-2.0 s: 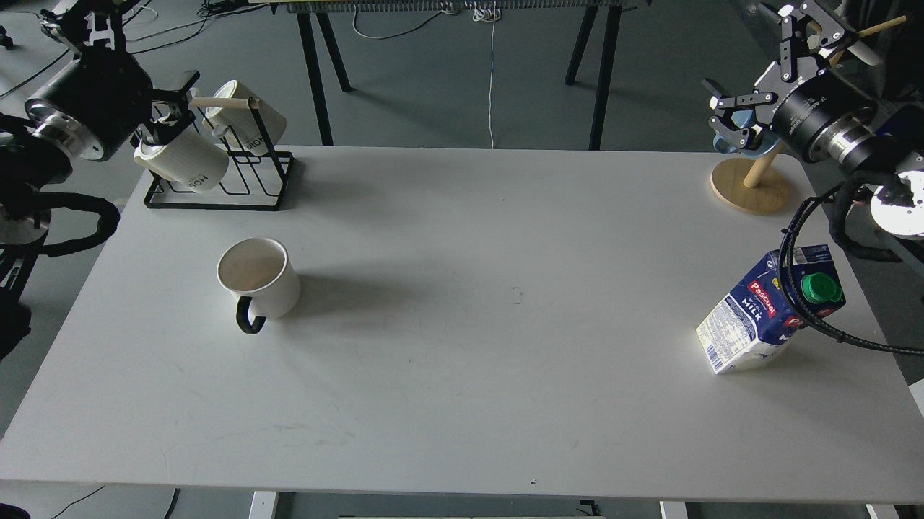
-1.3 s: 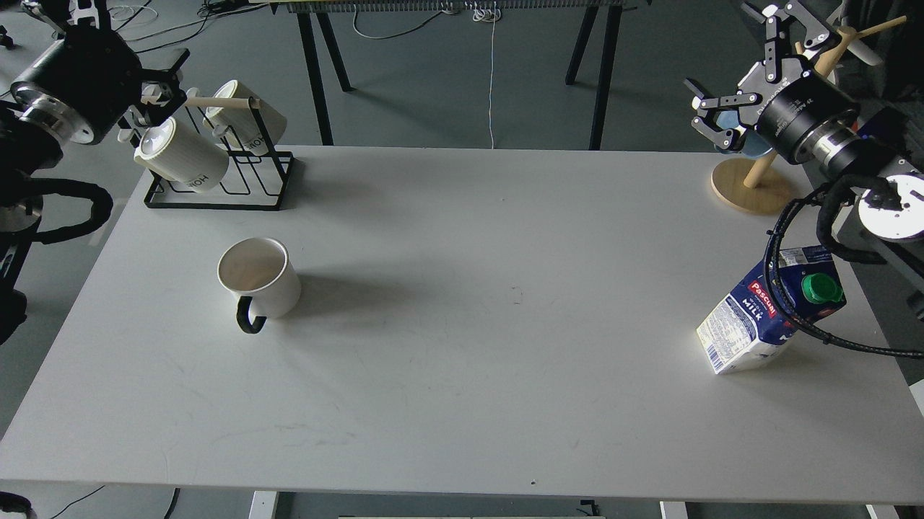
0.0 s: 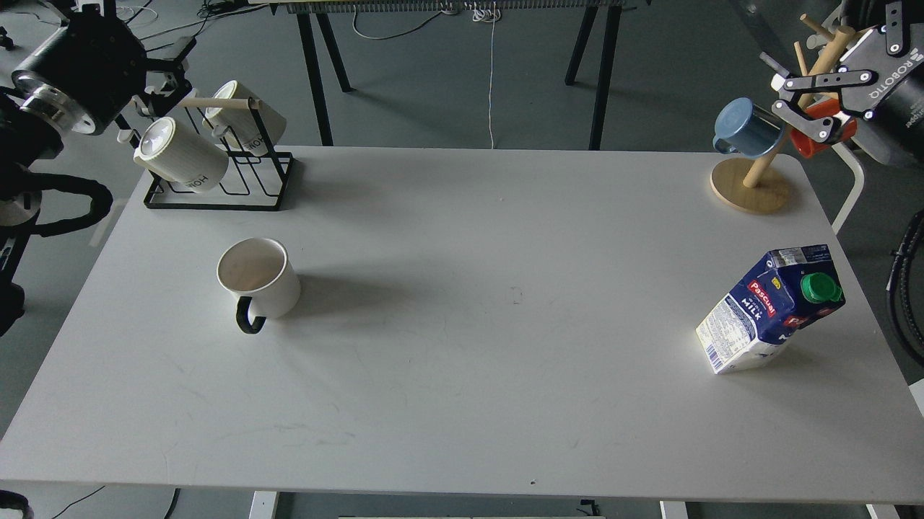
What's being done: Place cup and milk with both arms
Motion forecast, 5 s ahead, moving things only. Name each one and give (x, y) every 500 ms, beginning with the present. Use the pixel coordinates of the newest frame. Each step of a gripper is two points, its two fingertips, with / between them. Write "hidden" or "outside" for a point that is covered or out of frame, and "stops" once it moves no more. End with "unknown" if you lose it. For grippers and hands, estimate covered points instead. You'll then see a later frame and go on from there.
white mug with black handle: (260, 281) (260, 281) (260, 281) (260, 281) (260, 281) (260, 281) (259, 282) (263, 270) (278, 248) (375, 278) (449, 296)
robot's left gripper: outside/(199, 62) outside/(204, 60) (191, 70)/(204, 139) (194, 227)/(139, 239) (227, 265)/(170, 263) (236, 268)/(181, 266) (225, 281)/(198, 281) (230, 276)/(230, 276) (244, 231)/(244, 231) (351, 267)/(351, 267) (432, 276)/(432, 276)
robot's right gripper: outside/(761, 60) outside/(836, 34) outside/(806, 51) outside/(801, 64) (870, 5)/(794, 82) (842, 20)/(772, 93) (841, 19)/(771, 93) (842, 18)/(771, 92) (854, 11)/(782, 85) outside/(770, 56) outside/(769, 52)

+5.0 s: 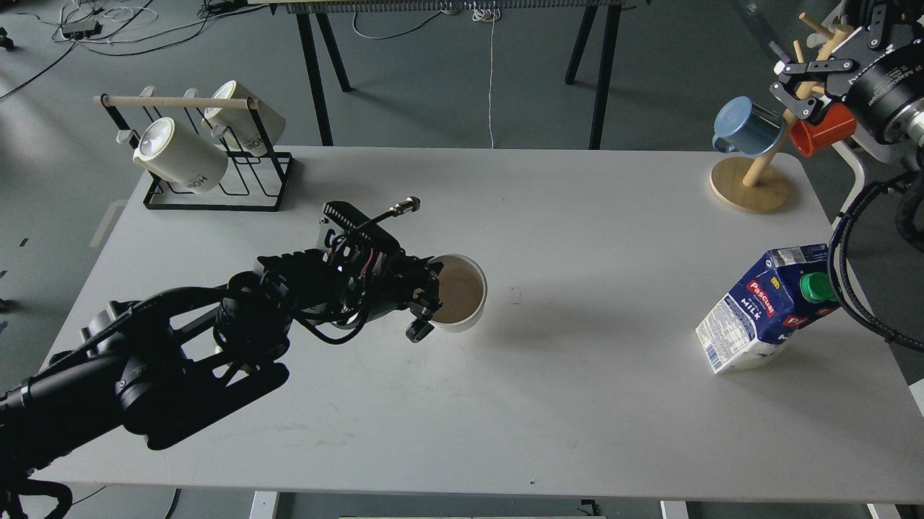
white mug with black handle: (449, 296) (457, 303) (464, 308) stops
robot's left gripper: (430, 276)/(430, 276) (443, 288)/(436, 282) (458, 301)/(414, 268) (419, 136)/(364, 134) outside/(223, 68) (165, 2)/(220, 67) (173, 6)/(227, 71) (168, 1)/(223, 67) stops
robot's right gripper: outside/(769, 52) outside/(766, 54) outside/(766, 54) outside/(769, 46) outside outside outside outside/(902, 332) (831, 302)/(798, 363) outside outside

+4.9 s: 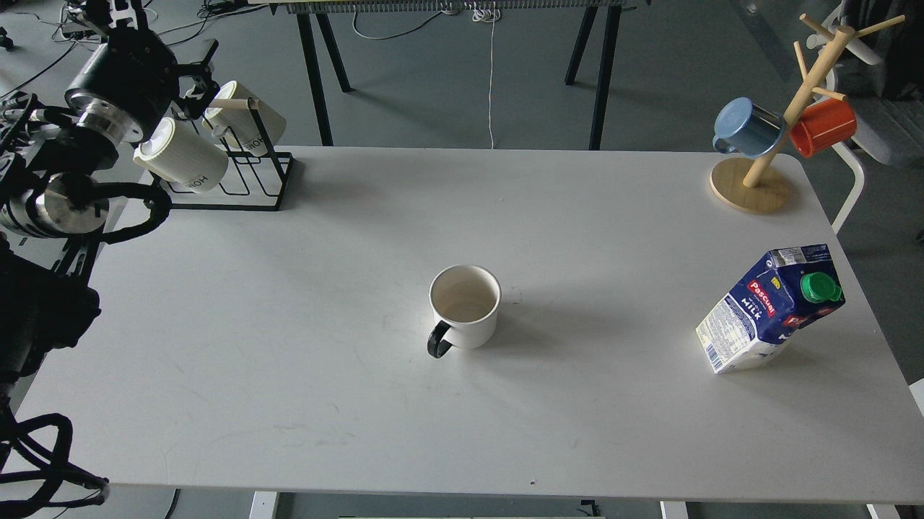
robot's left gripper: outside/(221, 62) outside/(219, 62) outside/(218, 62) outside/(218, 62) outside/(215, 60) outside/(204, 52) outside/(202, 48) stops
robot's right gripper: outside outside/(832, 5) outside/(804, 11) outside outside outside outside outside outside outside outside

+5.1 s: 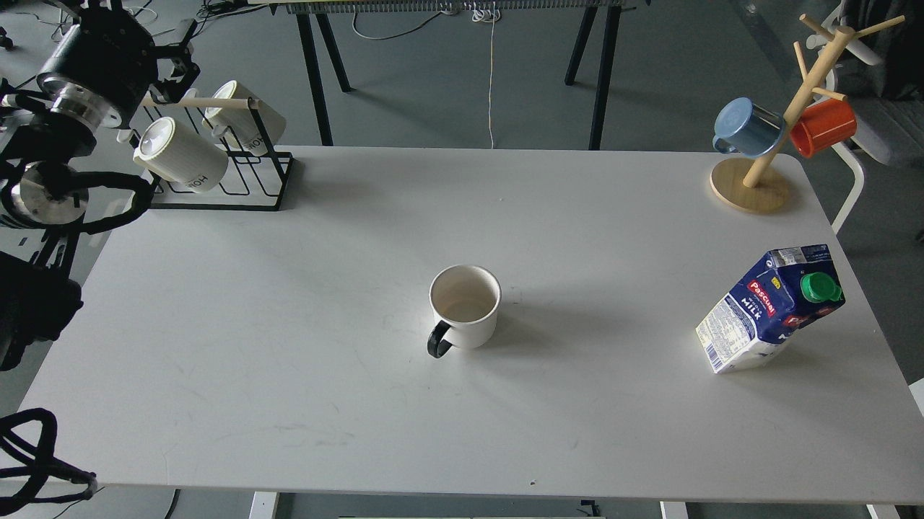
robot's right gripper: outside outside outside outside outside outside/(883, 13) (900, 141)/(813, 182) (855, 207)/(779, 248) (847, 235)/(774, 276) (832, 249)/(762, 291) (838, 265)/(766, 302)

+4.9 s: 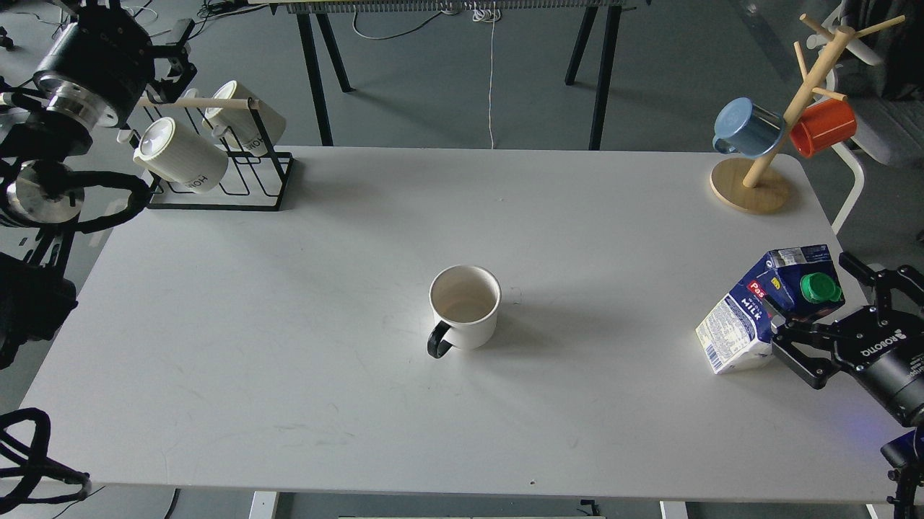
blue and white milk carton: (770, 308) (768, 308) (777, 313) (777, 311) (777, 310) (770, 303) (738, 276) (653, 232) (578, 259) (550, 280) (559, 288)
robot's left gripper: outside/(199, 43) outside/(199, 44) outside/(200, 46) outside/(204, 48) outside/(204, 52) outside/(204, 53) outside/(208, 58) stops
robot's right gripper: (836, 264)/(765, 303) (831, 277)/(757, 304) (853, 297)/(775, 311) (840, 317)/(765, 323) (818, 311)/(744, 320) (775, 293)/(755, 296) (739, 271)/(730, 273) (638, 222)/(626, 225) (567, 257)/(555, 261) (564, 275)/(501, 300) (578, 273)/(513, 301)

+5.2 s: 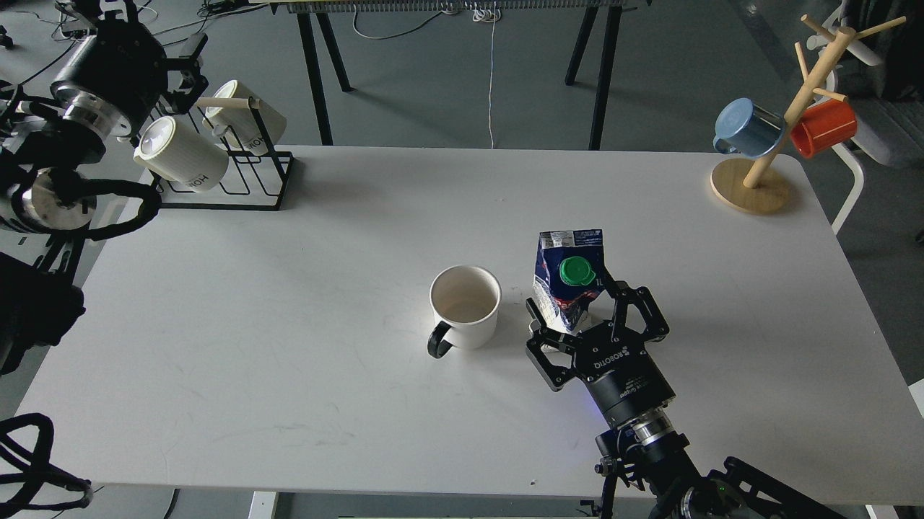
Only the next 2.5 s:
robot's left gripper: outside/(211, 57) outside/(212, 57) outside/(211, 58) outside/(215, 50) outside/(261, 59) (207, 31)/(263, 89)
robot's right gripper: (596, 274)/(531, 305) (607, 277)/(542, 310) (701, 202)/(622, 243) (901, 40)/(799, 89) (821, 104)/(749, 149) (799, 93)/(729, 142)

